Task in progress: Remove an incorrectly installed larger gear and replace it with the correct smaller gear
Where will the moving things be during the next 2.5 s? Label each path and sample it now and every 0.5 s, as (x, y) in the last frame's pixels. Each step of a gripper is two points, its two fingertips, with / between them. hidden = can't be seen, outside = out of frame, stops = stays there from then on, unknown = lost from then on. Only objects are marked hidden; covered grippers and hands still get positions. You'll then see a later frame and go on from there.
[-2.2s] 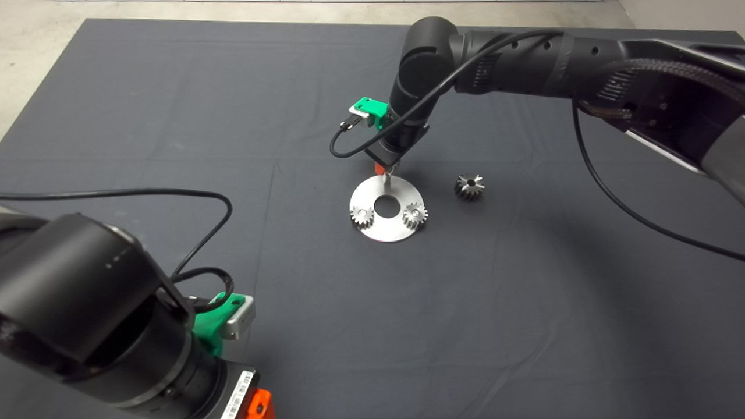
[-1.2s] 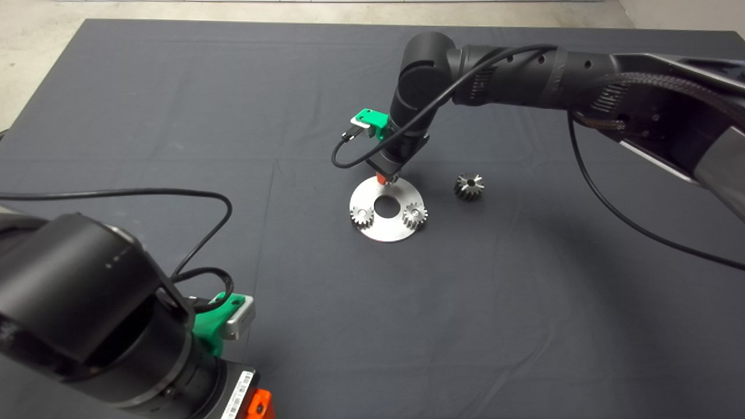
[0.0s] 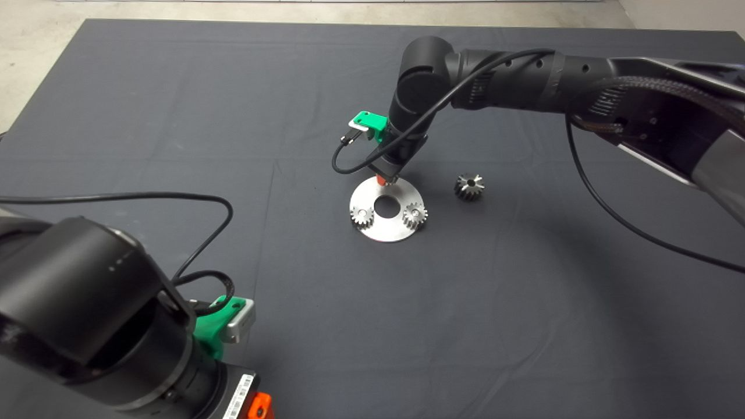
robot's right gripper: (381, 180)/(393, 168) (381, 180)/(393, 168) (380, 180)/(392, 167) (378, 181)/(393, 164) (398, 153)/(416, 132) (478, 224)/(498, 195)

